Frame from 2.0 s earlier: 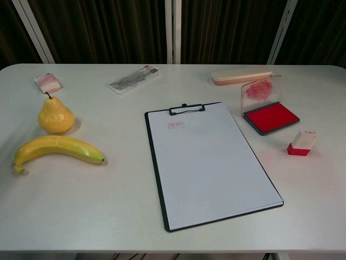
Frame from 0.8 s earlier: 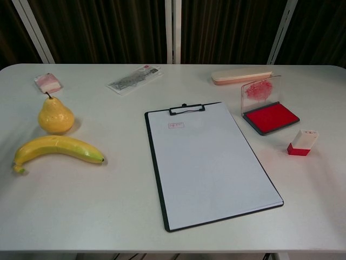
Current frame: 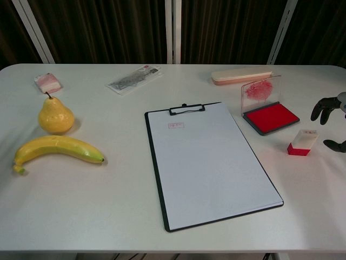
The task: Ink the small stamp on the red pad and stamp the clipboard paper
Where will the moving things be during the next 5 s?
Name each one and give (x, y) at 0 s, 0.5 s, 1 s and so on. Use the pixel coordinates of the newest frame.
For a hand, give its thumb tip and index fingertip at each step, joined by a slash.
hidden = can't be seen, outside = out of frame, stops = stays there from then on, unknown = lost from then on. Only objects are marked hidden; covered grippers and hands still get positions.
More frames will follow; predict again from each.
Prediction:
small white and red stamp: (303, 143) (303, 143) (303, 143) (303, 143) (306, 139) (315, 107) (295, 94) (275, 106) (273, 110) (274, 106) (261, 103)
grey five-fingered robot hand: (324, 142)/(312, 119) (305, 148)/(299, 133) (301, 148)/(296, 135) (299, 147)/(295, 137) (301, 142)/(298, 133) (309, 110)/(305, 102) (290, 96)/(286, 90) (271, 109)/(267, 103) (268, 113)/(265, 108) (270, 109)/(266, 103) (257, 106)/(253, 99)

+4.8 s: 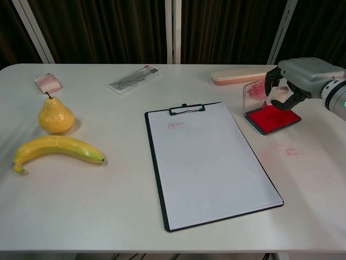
small white and red stamp: (276, 99) (239, 109) (206, 117) (189, 117) (184, 123) (181, 124) (180, 125) (181, 125) (181, 126) (180, 126) (182, 74)
grey five-fingered robot hand: (271, 101)/(268, 95) (234, 112)/(230, 105) (201, 121)/(197, 112) (184, 121)/(181, 113) (180, 126)/(177, 118) (176, 128)/(174, 119) (175, 129)/(173, 120) (175, 130)/(173, 121) (175, 131)/(172, 122) (175, 131)/(172, 122) (175, 79)/(173, 69)

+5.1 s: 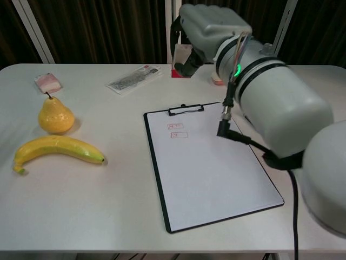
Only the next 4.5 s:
small white and red stamp: (182, 61) (312, 31) (309, 103) (303, 140) (300, 144) stops
grey five-fingered robot hand: (176, 66)/(174, 56) (304, 37)/(307, 23) (304, 108)/(300, 98) (299, 144)/(293, 136) (296, 148)/(290, 141) (295, 149)/(289, 142) (299, 145)/(283, 129) (310, 117)/(287, 84) outside outside

